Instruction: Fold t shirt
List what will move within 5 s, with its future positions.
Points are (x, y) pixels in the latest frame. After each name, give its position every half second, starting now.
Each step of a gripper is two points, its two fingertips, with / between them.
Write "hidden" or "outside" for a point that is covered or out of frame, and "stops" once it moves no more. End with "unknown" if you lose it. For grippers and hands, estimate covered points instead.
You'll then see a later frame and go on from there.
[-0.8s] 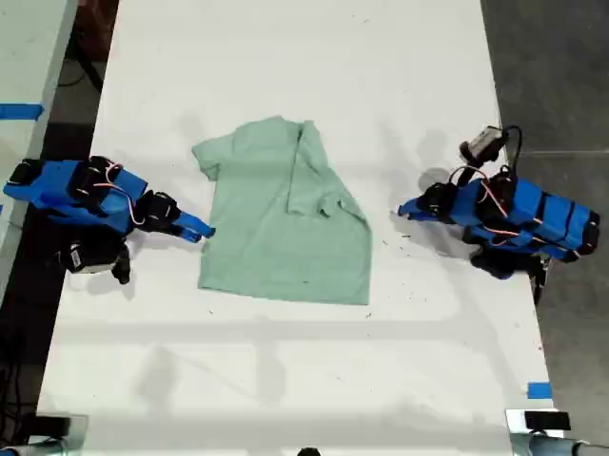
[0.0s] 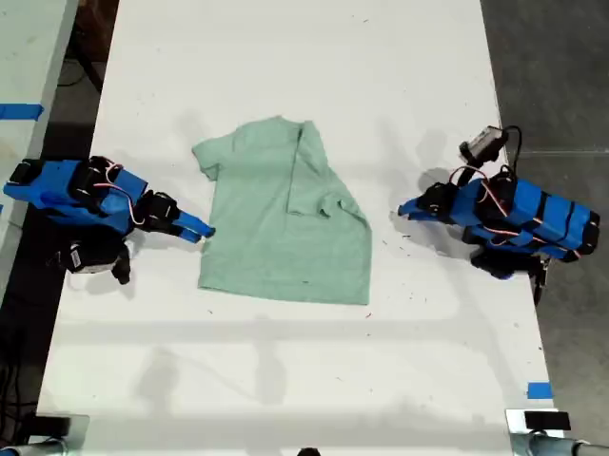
robot's left gripper: (201, 241)/(208, 238) (203, 246)/(212, 238) (218, 163)/(225, 160) (223, 144)/(227, 143) (213, 140)/(229, 137) (204, 149)/(220, 146) (226, 137)/(227, 137) (275, 173)/(292, 174) (211, 144)/(211, 144) (211, 212)/(211, 212) (210, 221)/(210, 221)

